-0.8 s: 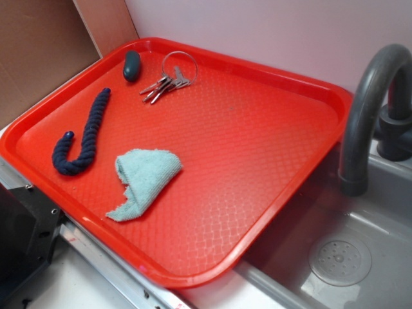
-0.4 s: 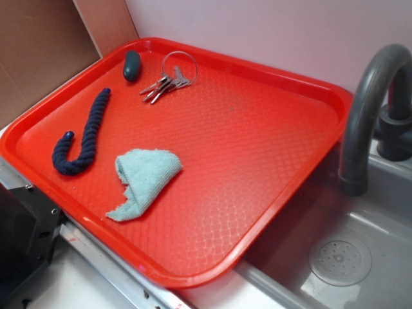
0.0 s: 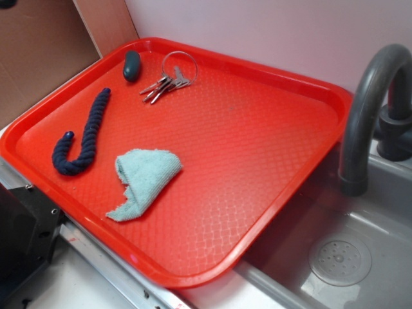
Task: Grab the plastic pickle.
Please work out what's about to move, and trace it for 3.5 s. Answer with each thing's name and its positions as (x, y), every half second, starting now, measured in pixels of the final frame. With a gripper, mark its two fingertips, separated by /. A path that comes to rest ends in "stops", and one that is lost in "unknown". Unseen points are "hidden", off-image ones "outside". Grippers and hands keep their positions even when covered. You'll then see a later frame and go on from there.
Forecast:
green plastic pickle: (132, 66) (132, 66) (132, 66) (132, 66) (131, 66) (134, 65) (120, 66) (83, 26)
dark blue rope: (82, 138) (82, 138) (82, 138) (82, 138) (82, 138) (82, 138) (79, 144) (78, 146)
robot's right gripper: outside (10, 7)/outside (65, 27)/(110, 16) (98, 63)/(135, 50) (114, 73)/(150, 62) (128, 77)/(156, 70) (123, 82)/(147, 78) (89, 34)/(113, 28)

